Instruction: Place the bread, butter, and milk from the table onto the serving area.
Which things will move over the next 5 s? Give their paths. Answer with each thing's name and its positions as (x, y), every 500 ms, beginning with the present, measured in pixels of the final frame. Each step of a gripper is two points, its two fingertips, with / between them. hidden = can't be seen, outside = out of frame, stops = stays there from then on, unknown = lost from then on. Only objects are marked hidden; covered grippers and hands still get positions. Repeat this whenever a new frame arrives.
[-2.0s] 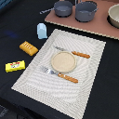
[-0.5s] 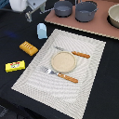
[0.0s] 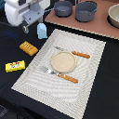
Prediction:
golden bread pastry: (29, 48) (29, 48) (29, 48) (29, 48) (29, 48) (28, 49) (28, 49) (34, 41) (43, 36) (49, 42) (57, 50)
gripper: (28, 28)/(40, 20) (23, 39)/(36, 31) (21, 46)/(34, 38) (21, 50)/(33, 42) (21, 52)/(33, 45) (22, 52)/(32, 45) (25, 51)/(32, 46) (30, 43)/(38, 38) (38, 38)/(46, 32) (45, 44)/(55, 40) (53, 51)/(63, 48)

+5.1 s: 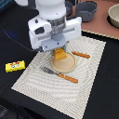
golden bread pastry: (58, 52) (62, 58) (63, 61) stops
gripper: (54, 53)/(64, 50) (58, 57)/(67, 55) (58, 60)/(68, 58) (55, 54)/(72, 51) (41, 47)/(59, 44) (22, 45)/(41, 43) (14, 51)/(32, 44) (10, 55)/(24, 44) (9, 58)/(16, 44) (8, 61)/(13, 46) (9, 66)/(14, 52)

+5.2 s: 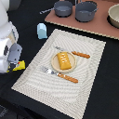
yellow butter box: (15, 66) (15, 66) (15, 66) (15, 66) (15, 67) (14, 64) (16, 59) (24, 53) (30, 59) (36, 66) (43, 76)
gripper: (10, 67)/(15, 53) (11, 70)/(15, 56) (10, 72)/(15, 58) (10, 72)/(15, 58) (10, 70)/(12, 64) (10, 68)/(12, 63) (9, 61)/(12, 55) (17, 56)/(20, 49) (22, 61)/(25, 54) (28, 68)/(33, 61) (35, 77)/(41, 70)

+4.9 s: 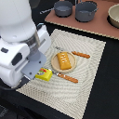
yellow butter box: (41, 73) (47, 81) (50, 86) (50, 87) stops
gripper: (33, 74)/(38, 68) (41, 82)/(47, 76) (44, 86)/(50, 81) (41, 89)/(53, 78) (41, 87)/(57, 73) (37, 68)/(53, 54) (35, 55)/(50, 42) (36, 47)/(50, 34) (38, 39)/(50, 28) (40, 33)/(50, 22) (41, 30)/(49, 20)

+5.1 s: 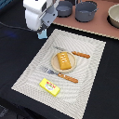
light blue milk carton: (42, 31) (42, 31) (42, 31) (42, 31) (42, 31) (42, 31) (42, 31) (42, 30) (41, 30) (48, 25) (55, 20)
gripper: (41, 30)/(49, 20) (40, 30)/(47, 20) (44, 25)/(47, 15) (46, 27)/(48, 17) (45, 29)/(46, 19) (45, 31)/(43, 21) (44, 32)/(42, 23) (44, 33)/(42, 23) (43, 31)/(42, 25) (48, 24)/(47, 19) (56, 19)/(55, 14)

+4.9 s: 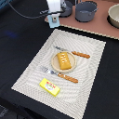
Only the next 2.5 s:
light blue milk carton: (53, 20) (62, 22) (69, 27) (74, 34) (71, 37) (71, 39)
gripper: (55, 19)/(53, 14) (65, 21)/(63, 15) (73, 26)/(71, 20) (75, 35)/(74, 28) (72, 39)/(71, 32) (74, 40)/(73, 32)

